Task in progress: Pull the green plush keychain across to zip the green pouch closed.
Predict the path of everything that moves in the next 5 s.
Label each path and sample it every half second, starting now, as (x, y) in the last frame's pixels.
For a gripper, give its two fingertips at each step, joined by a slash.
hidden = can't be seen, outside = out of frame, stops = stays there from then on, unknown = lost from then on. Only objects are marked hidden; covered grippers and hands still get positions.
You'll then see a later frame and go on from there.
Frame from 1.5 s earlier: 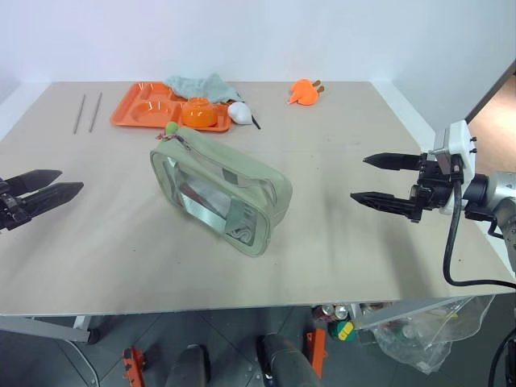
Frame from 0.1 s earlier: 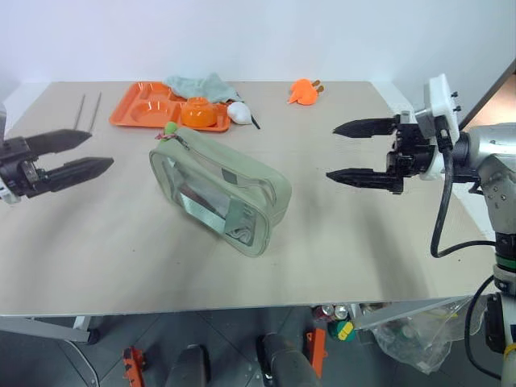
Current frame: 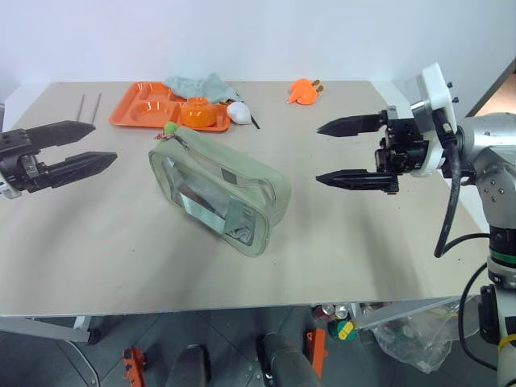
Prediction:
green pouch with clear window: (220, 192) (221, 192) (221, 192) (223, 192) (232, 189) (251, 177) (256, 173) (263, 171) (267, 170) (262, 172) (264, 173)
green plush keychain: (168, 133) (168, 133) (169, 133) (169, 133) (177, 135) (187, 137) (192, 135) (197, 134) (203, 133) stops
left gripper: (96, 127)/(118, 155) (109, 133)/(130, 161) (123, 138)/(142, 166) (134, 143)/(152, 171) (136, 142)/(153, 170) (141, 142)/(158, 172) (146, 141)/(163, 172) (153, 140)/(168, 170) stops
right gripper: (316, 131)/(315, 178) (302, 143)/(300, 187) (288, 154)/(284, 195) (275, 166)/(272, 201) (290, 172)/(287, 190) (313, 159)/(311, 164) (314, 153)/(315, 160) (322, 149)/(323, 156) (326, 151)/(327, 158) (321, 153)/(322, 163) (317, 145)/(321, 168)

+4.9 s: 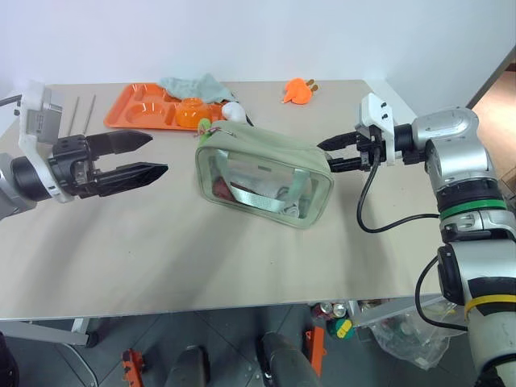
green pouch with clear window: (264, 173) (265, 174) (266, 174) (267, 175) (268, 176) (267, 173) (256, 180) (249, 190) (248, 193) stops
green plush keychain: (203, 131) (205, 131) (206, 131) (207, 131) (208, 131) (206, 135) (185, 154) (174, 170) (174, 175) stops
left gripper: (153, 137)/(169, 167) (154, 138)/(170, 167) (155, 138)/(171, 167) (157, 139)/(173, 167) (157, 140)/(173, 168) (157, 140)/(174, 168) (150, 134)/(167, 160) (138, 141)/(156, 162) (135, 161)/(155, 178) (150, 170)/(167, 184) (163, 172)/(171, 179)
right gripper: (316, 145)/(320, 166) (320, 147)/(323, 175) (325, 149)/(325, 184) (327, 150)/(326, 192) (312, 164)/(307, 200) (308, 179)/(304, 191) (303, 180)/(299, 187) (299, 189)/(295, 196) (298, 196)/(294, 203) stops

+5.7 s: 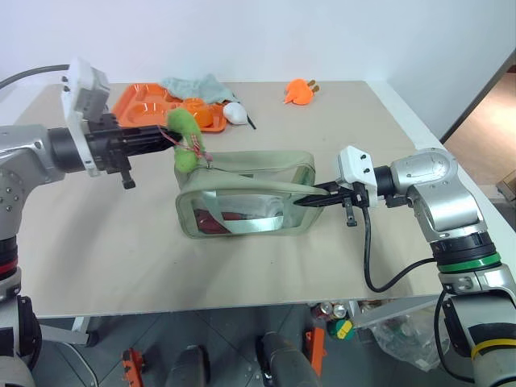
green plush keychain: (186, 140) (214, 154) (218, 152) (217, 152) (216, 152) (218, 151) (217, 149) (217, 148) (219, 149) (223, 149) (226, 149)
left gripper: (179, 133)/(182, 138) (205, 142)/(210, 150) (189, 125)/(204, 146) (159, 126)/(175, 149) (179, 190)/(190, 214) (185, 189)/(190, 193) (185, 188)/(189, 191) (185, 188)/(189, 191) (187, 187)/(191, 190) (189, 186)/(193, 190) (192, 186)/(196, 189)
right gripper: (297, 197)/(293, 203) (297, 196)/(293, 202) (297, 196)/(293, 203) (296, 197)/(292, 203) (295, 197)/(291, 203) (296, 197)/(292, 203) (302, 177)/(293, 211) (333, 143)/(327, 177) (307, 127)/(296, 159) (266, 128)/(253, 156) (232, 137)/(223, 152)

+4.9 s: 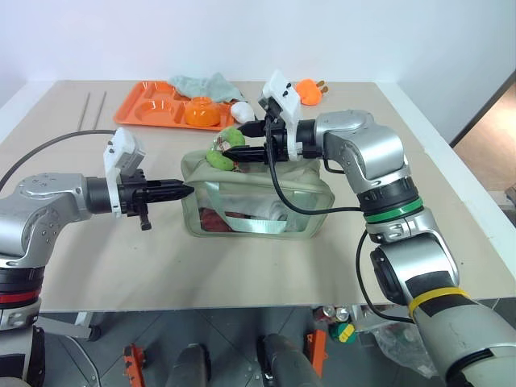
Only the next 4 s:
green plush keychain: (226, 149) (254, 145) (308, 138) (348, 147) (335, 167) (342, 177) (331, 202) hidden (330, 192)
left gripper: (191, 186)/(195, 189) (193, 186)/(197, 189) (196, 186)/(200, 189) (198, 186)/(203, 190) (193, 186)/(198, 190) (192, 186)/(196, 190) (191, 186)/(195, 190) (184, 180)/(192, 188) (173, 168)/(189, 185)
right gripper: (237, 129)/(222, 153) (258, 137)/(254, 145) (313, 128)/(310, 135) (353, 137)/(350, 144) (337, 160)/(335, 167) (344, 171)/(342, 177) (325, 199)/(325, 205) (331, 191)/(328, 206) (351, 174)/(339, 206)

